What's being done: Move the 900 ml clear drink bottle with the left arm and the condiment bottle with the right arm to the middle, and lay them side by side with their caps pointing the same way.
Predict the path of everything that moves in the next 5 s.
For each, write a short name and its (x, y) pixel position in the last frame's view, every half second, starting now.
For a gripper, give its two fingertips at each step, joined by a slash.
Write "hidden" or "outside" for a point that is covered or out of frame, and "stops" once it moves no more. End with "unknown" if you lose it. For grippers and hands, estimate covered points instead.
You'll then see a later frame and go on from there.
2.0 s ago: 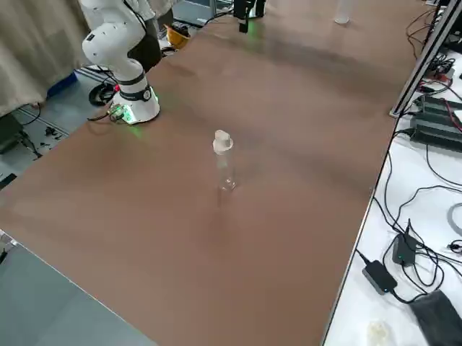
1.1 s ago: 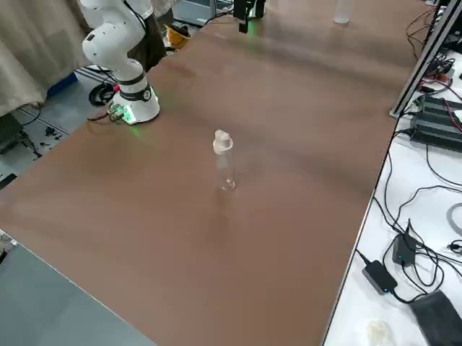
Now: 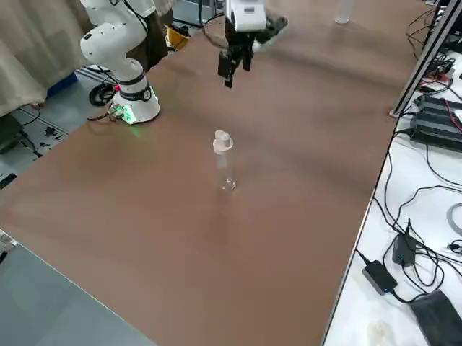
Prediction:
clear condiment bottle with white cap: (224, 161) (224, 161) (224, 161) (224, 161) (224, 161) (225, 161) (225, 161) (236, 145) (249, 125) (268, 103) (289, 80)
clear drink bottle with blue cap: (345, 3) (345, 3) (345, 3) (345, 3) (345, 3) (348, 2) (351, 2) (346, 7) (340, 14) (334, 22) (329, 30)
left black gripper: (228, 86)/(246, 70) (216, 114)/(233, 96) (208, 138)/(223, 120) (213, 148)/(226, 130) (215, 148)/(225, 134) (217, 147)/(225, 136) (219, 146)/(225, 138) (232, 128)/(238, 121) (247, 104)/(253, 98) (265, 81)/(273, 76) (285, 57)/(297, 55)

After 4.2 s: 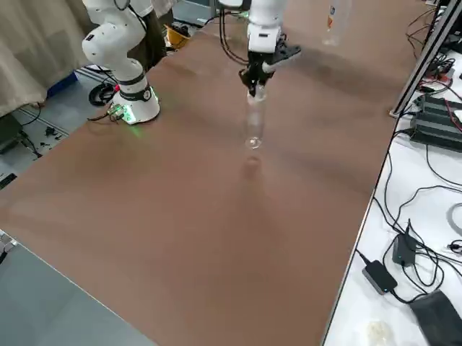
clear condiment bottle with white cap: (255, 118) (276, 94) (295, 74) (302, 68) (299, 61) stops
clear drink bottle with blue cap: (337, 17) (332, 25) (327, 33) (326, 39) stops
left black gripper: (253, 95)/(259, 89) (273, 71)/(283, 68) (291, 51)/(303, 50) (301, 46)/(312, 46) (297, 39)/(308, 39) (296, 39)/(306, 39) (295, 41)/(306, 41) (295, 43)/(306, 43) (292, 41)/(310, 41) (292, 36)/(313, 34) (296, 27)/(313, 20)

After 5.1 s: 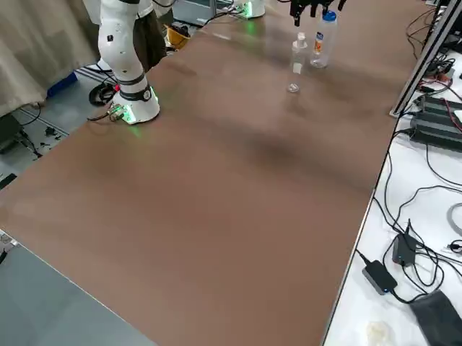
clear drink bottle with blue cap: (324, 40) (324, 40) (324, 40) (328, 38) (334, 35) (334, 34) (333, 35) (332, 37) (332, 39) stops
left black gripper: (297, 25)/(313, 17) (296, 22)/(311, 20) (295, 19)/(310, 23) (293, 19)/(311, 24) (291, 24)/(313, 26) (291, 34)/(313, 35) (291, 37)/(311, 39) (291, 41)/(309, 42) (293, 41)/(307, 42) (295, 41)/(305, 42) (299, 36)/(306, 40)
right black gripper: (323, 14)/(340, 10) (323, 16)/(338, 12) (323, 18)/(336, 13) (328, 17)/(338, 11) (334, 13)/(342, 8) (336, 7)/(341, 14) (333, 10)/(343, 15) (331, 12)/(345, 16) (330, 13)/(347, 18) (330, 14)/(348, 19) outside

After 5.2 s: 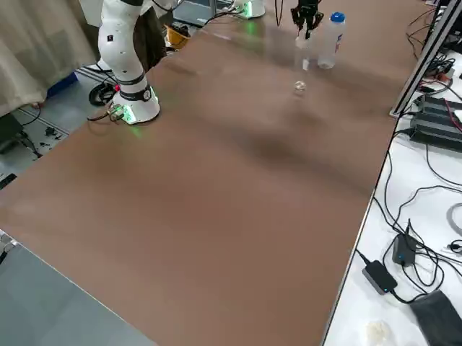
left black gripper: (300, 34)/(307, 39) (304, 36)/(308, 41) (308, 37)/(310, 43) (309, 37)/(310, 43) (309, 37)/(310, 43) (310, 37)/(310, 43) (310, 36)/(312, 44) (309, 31)/(311, 41) (309, 25)/(307, 37) (300, 20)/(295, 33) (278, 16)/(268, 31)

